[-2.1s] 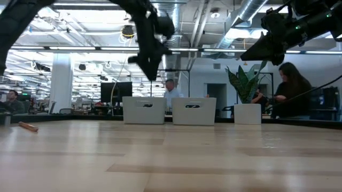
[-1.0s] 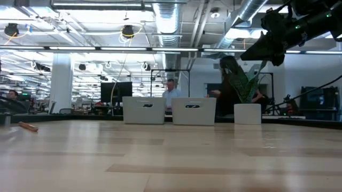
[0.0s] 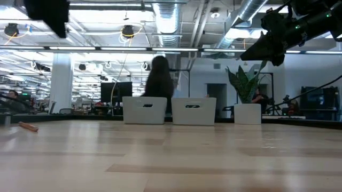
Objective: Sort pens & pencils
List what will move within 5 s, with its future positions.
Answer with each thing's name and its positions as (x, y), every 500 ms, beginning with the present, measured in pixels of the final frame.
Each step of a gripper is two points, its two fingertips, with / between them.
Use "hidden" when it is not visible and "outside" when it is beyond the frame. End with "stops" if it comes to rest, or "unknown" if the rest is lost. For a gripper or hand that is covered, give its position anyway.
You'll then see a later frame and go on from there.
black pen: hidden hidden hidden hidden hidden hidden hidden hidden hidden (56, 83) (119, 68)
robot's left gripper: (67, 38)/(68, 25) (30, 44)/(30, 18) outside outside outside outside outside outside outside (58, 90)/(59, 91) (126, 67)/(127, 67)

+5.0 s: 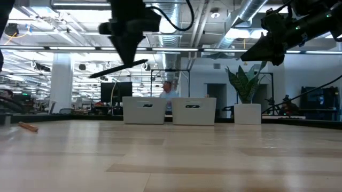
black pen: (119, 68) (148, 73) (150, 77) (148, 81) (145, 90) (143, 100) (142, 101) (141, 103) (140, 104) hidden hidden
robot's left gripper: (126, 67)/(127, 67) (152, 70)/(153, 70) (153, 74)/(154, 73) (151, 77)/(152, 77) (149, 87)/(150, 87) (144, 98)/(145, 98) (141, 102)/(143, 102) (142, 102)/(144, 102) (141, 102)/(144, 102) (142, 100)/(146, 99) (150, 59)/(154, 58)

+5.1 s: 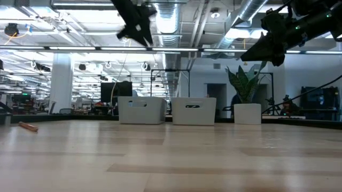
orange pencil: (28, 126) (28, 126) (28, 126) (28, 126) (28, 126) (30, 126) (36, 127) (43, 127) (57, 126) (72, 126) (72, 126)
robot's left gripper: (147, 47)/(151, 45) (117, 13)/(121, 8) (79, 16)/(86, 13) (62, 38)/(71, 37) (44, 80)/(56, 79) (15, 99)/(30, 99) (7, 120)/(22, 120) (25, 124)/(39, 123) (42, 123)/(54, 122) (64, 122)/(74, 121) (61, 124)/(72, 122)

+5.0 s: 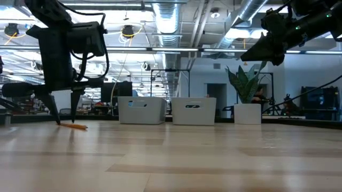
orange pencil: (72, 126) (69, 126) (69, 126) (67, 126) (62, 122) (85, 104) (109, 86) (132, 69) (154, 58) (176, 47) (185, 38)
robot's left gripper: (61, 124)/(72, 122) (55, 129)/(67, 128) (56, 129)/(67, 128) (55, 129)/(65, 128) (58, 129)/(59, 129) (72, 121)/(73, 121) (98, 104)/(99, 104) (142, 65)/(143, 64) (169, 41)/(169, 41) (183, 40)/(183, 39) (188, 30)/(188, 29)
robot's right gripper: (241, 58)/(241, 60) (241, 58)/(242, 60) (242, 62)/(243, 63) (242, 62)/(243, 63) (242, 62)/(243, 63) (242, 62)/(243, 63) (242, 61)/(243, 63) (241, 59)/(242, 61) (234, 23)/(234, 29) (227, 13)/(226, 28) (213, 15)/(211, 32)

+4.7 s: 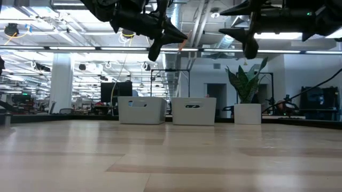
orange pencil: (184, 42) (186, 35) (187, 31) (187, 29) (187, 29) (187, 28) (188, 28) (188, 27) (188, 27) (188, 29) (188, 30)
robot's left gripper: (186, 39)/(186, 38) (188, 30)/(188, 29) (189, 26)/(189, 26) (189, 26)/(189, 25) stops
robot's right gripper: (220, 14)/(219, 31) (207, 17)/(206, 34) (188, 18)/(189, 35) (180, 23)/(181, 34) (180, 29)/(181, 32) (180, 29)/(181, 33) (180, 29)/(181, 33) (180, 31)/(181, 34) (180, 31)/(181, 34) (180, 31)/(181, 34) (180, 34)/(181, 37)

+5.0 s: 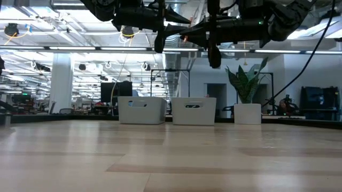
orange pencil: (188, 30) (188, 42) (192, 57) (198, 69) (192, 69) (183, 87) (183, 94) (186, 98) (187, 99) hidden hidden
white plastic bin: (193, 111) (193, 111) (193, 111) (193, 111) (193, 111) (188, 111) stops
robot's left gripper: (189, 27)/(190, 23) (185, 29)/(186, 25) (176, 21)/(177, 17) (173, 26)/(174, 22) (173, 27)/(174, 23) (173, 29)/(174, 25) (172, 32)/(173, 28) stops
robot's right gripper: (180, 34)/(181, 37) (181, 41)/(182, 44) (187, 57)/(188, 60) (194, 71)/(195, 73) (191, 71)/(192, 73) (179, 86)/(181, 88) (178, 93)/(180, 96) (181, 99)/(183, 102) (181, 99)/(183, 102) (180, 98)/(184, 103) (179, 90)/(185, 98)

